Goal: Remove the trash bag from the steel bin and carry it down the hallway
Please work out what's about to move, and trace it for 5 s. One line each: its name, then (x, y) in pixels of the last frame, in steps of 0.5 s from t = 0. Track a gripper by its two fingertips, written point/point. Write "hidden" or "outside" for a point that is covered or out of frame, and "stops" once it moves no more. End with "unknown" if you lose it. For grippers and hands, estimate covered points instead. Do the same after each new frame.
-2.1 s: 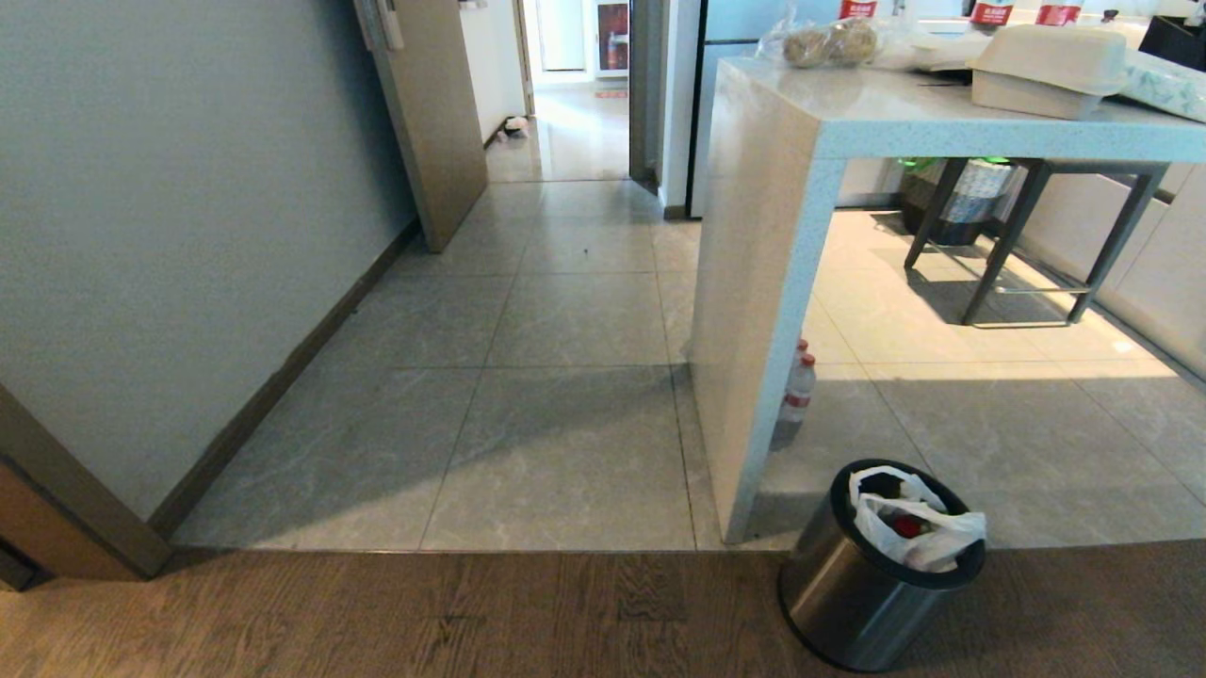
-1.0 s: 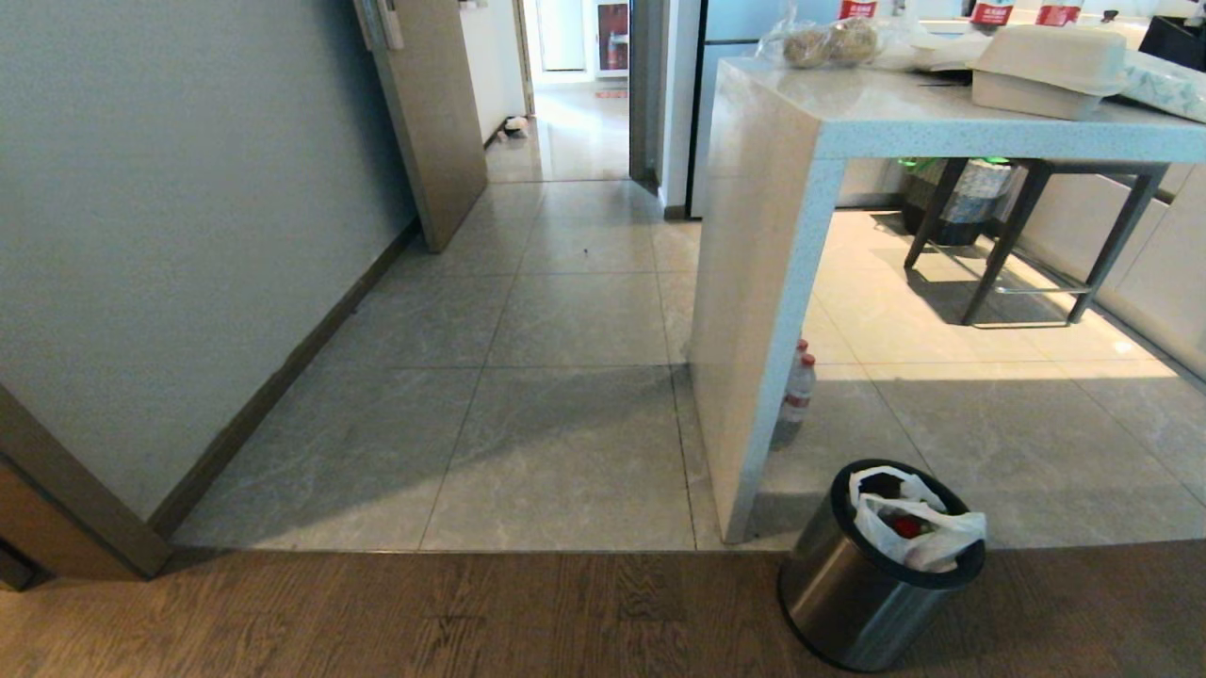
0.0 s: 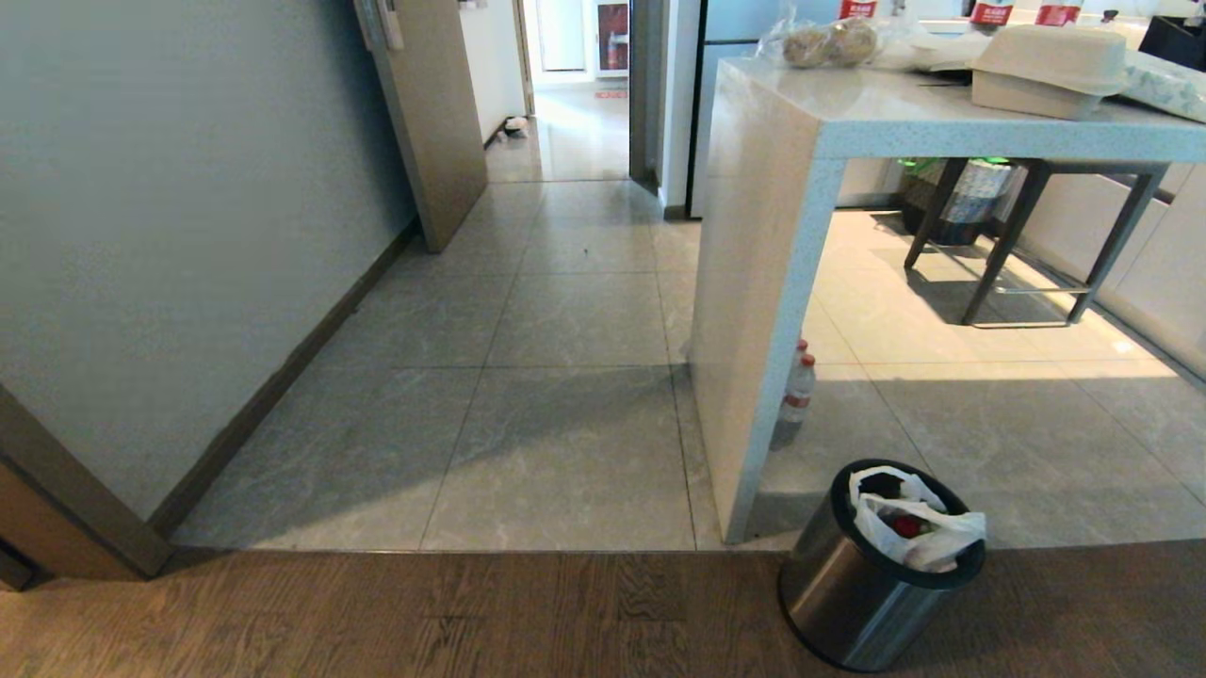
steel bin sleeve with black rim: (880, 563) (887, 544) (897, 520) (910, 498) (918, 486) (921, 482) (923, 480) stops
white plastic trash bag: (910, 524) (923, 509) (941, 493) (962, 480) (974, 474) (978, 473) (980, 473) (980, 473) (980, 473) (985, 470) (991, 467)
robot's right gripper: outside outside outside outside outside outside (1002, 459)/(1004, 459) (893, 469)/(924, 468) (830, 477)/(886, 470) (811, 449)/(872, 445) (817, 447)/(881, 443)

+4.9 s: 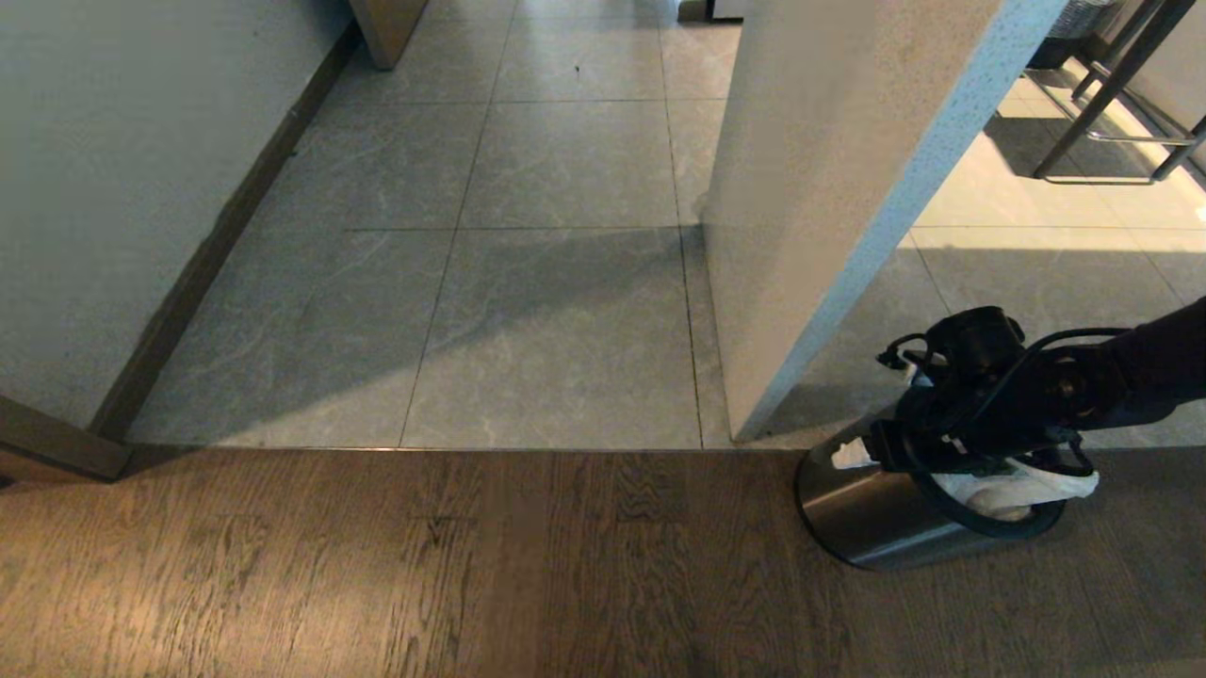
robot's right gripper: (815, 443)/(878, 439) (818, 456)/(885, 452) (816, 435)/(884, 432) (827, 430)/(896, 429) (841, 422)/(911, 416) (842, 429)/(912, 427) (834, 431)/(902, 428) (821, 432)/(885, 431) (815, 436)/(878, 435) (825, 437)/(862, 436) (838, 437)/(851, 436)

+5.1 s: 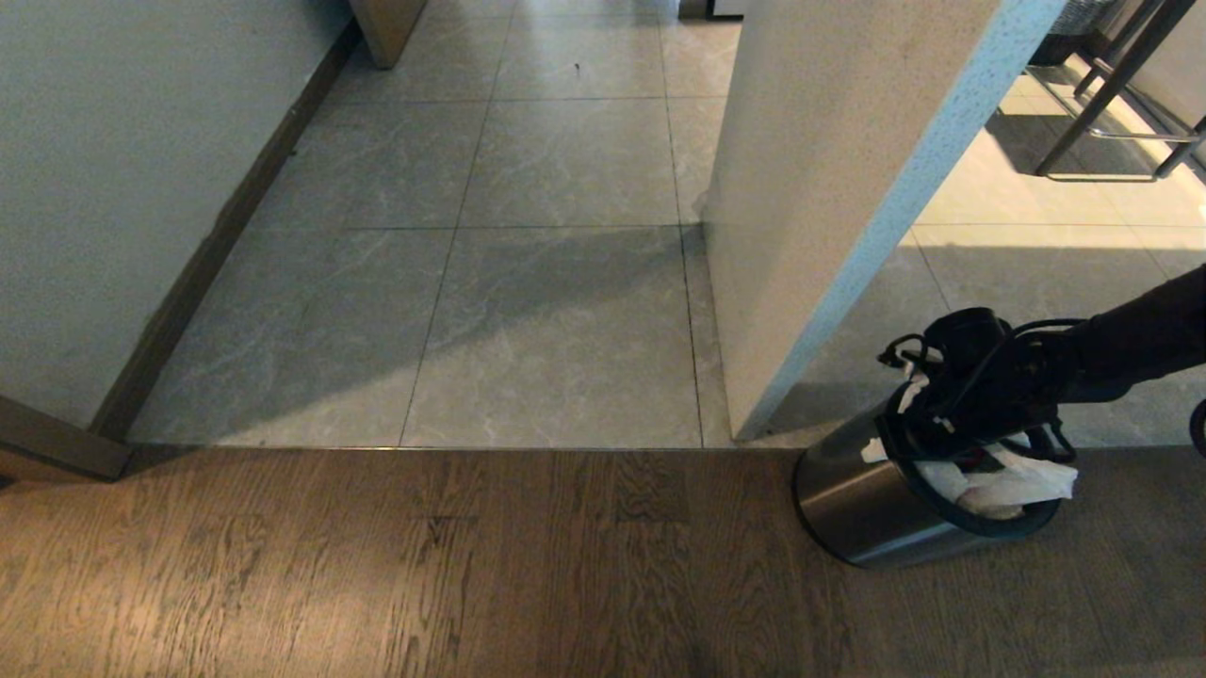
steel bin sleeve with black rim: (929, 473) (939, 465) (973, 448) (1027, 415) (1097, 375) (1171, 422) (1204, 469) (1204, 481) (1204, 475) (1189, 489) (1178, 494)
robot's right gripper: (839, 434)/(852, 434) (860, 419)/(874, 417) (888, 394)/(904, 391) (976, 338)/(995, 333) (1124, 262)/(1149, 256) outside outside outside outside (1180, 392)/(1201, 394) (1148, 405)/(1193, 412)

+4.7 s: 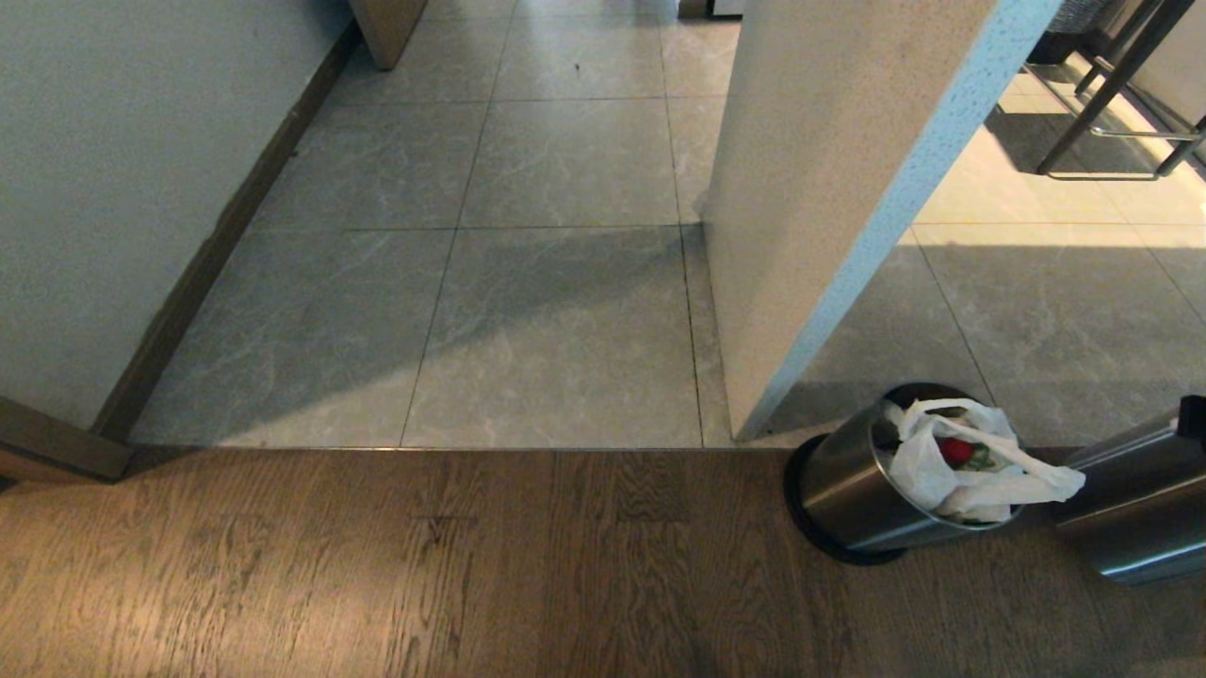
robot's right gripper: (1172, 398)/(1192, 401) (1143, 403)/(1201, 411) (1176, 390)/outside (1116, 408)/(1118, 408) (1096, 457)/(1099, 457) (1072, 487)/(1074, 486) (1015, 458)/(1017, 457) (983, 465)/(1016, 448) (981, 443)/(1045, 406) (975, 458)/(1041, 404) (952, 431)/(1012, 372)

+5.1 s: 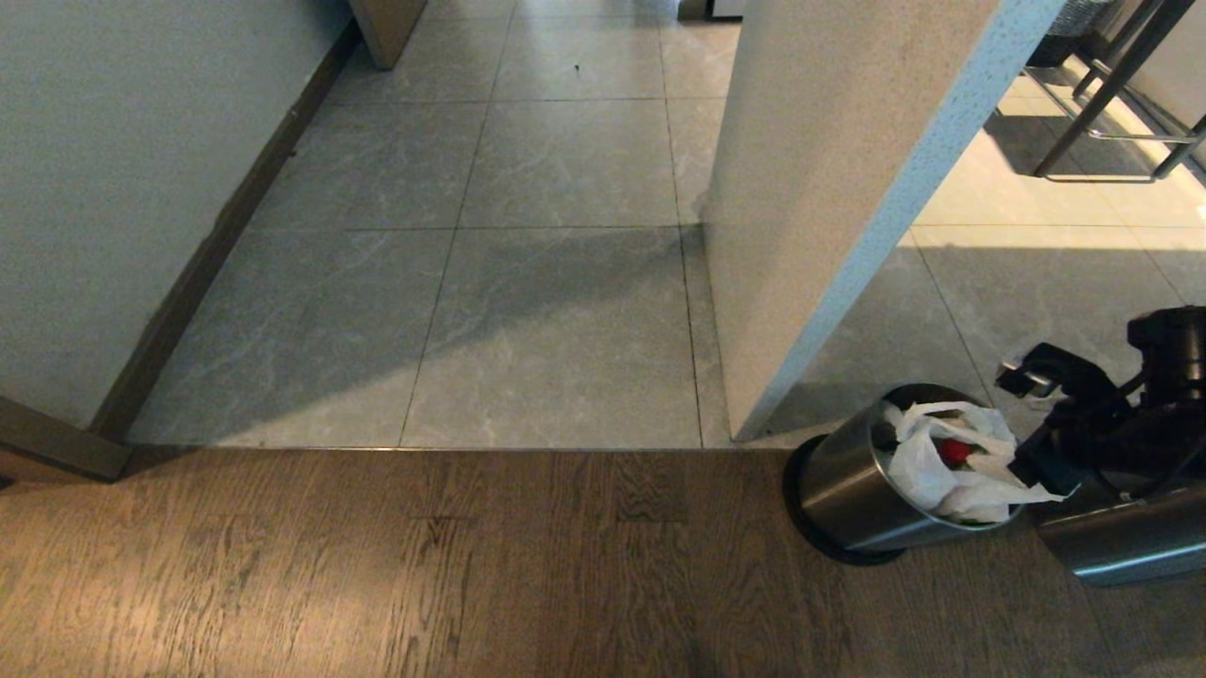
robot's right gripper: (948, 432)/(1008, 373) (915, 414)/(973, 358) (897, 381)/(959, 329) (887, 388)/(951, 339) (897, 411)/(956, 355) (917, 427)/(969, 363) (913, 406)/(964, 344) (903, 405)/(954, 348) (900, 395)/(940, 359) (919, 379)/(920, 378) (941, 382)/(943, 381)

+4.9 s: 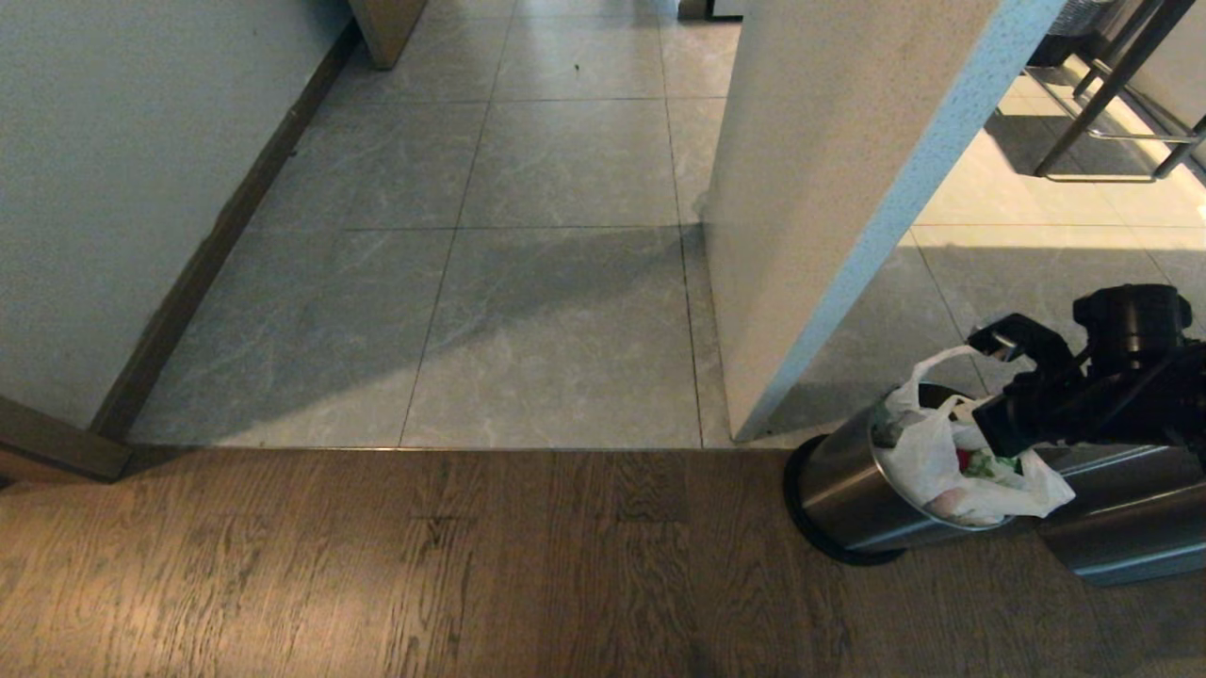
white plastic trash bag: (969, 456) (986, 440) (1007, 421) (1031, 396) (1046, 364) (1046, 365) (1046, 461) (1032, 648) (1006, 676) (1012, 676) (1027, 676)
robot's right gripper: (935, 384)/(937, 383) (987, 365)/(989, 364) (1034, 305)/(1037, 305) (1100, 230)/(1102, 230) (1196, 135)/(1199, 136) outside outside outside outside outside (1199, 669)/(1203, 669)

